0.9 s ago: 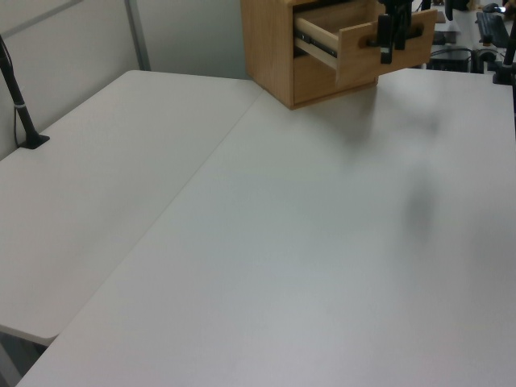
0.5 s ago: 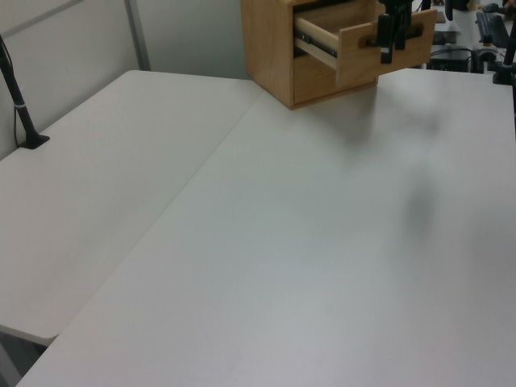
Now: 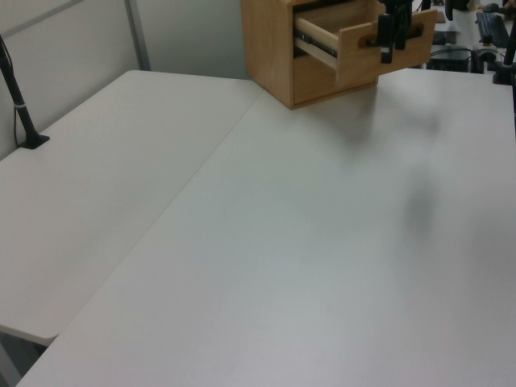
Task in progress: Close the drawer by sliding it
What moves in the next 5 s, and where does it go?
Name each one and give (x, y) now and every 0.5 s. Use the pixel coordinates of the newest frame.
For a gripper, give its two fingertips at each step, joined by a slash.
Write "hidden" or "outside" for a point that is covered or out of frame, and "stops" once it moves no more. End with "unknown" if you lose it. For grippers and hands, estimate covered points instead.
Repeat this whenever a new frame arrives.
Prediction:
wooden drawer with black handle: (368, 40) (368, 40) (368, 40) (366, 39) (351, 32) (337, 27) (333, 25) stops
gripper: (400, 50)/(387, 63) (400, 56)/(388, 64) (397, 50)/(388, 52) (380, 59)/(375, 60) (359, 48)/(354, 48) (340, 37)/(335, 38) (331, 35)/(326, 36) (328, 34)/(323, 35) (330, 28)/(321, 29) (358, 47)/(344, 51) (375, 57)/(358, 70)

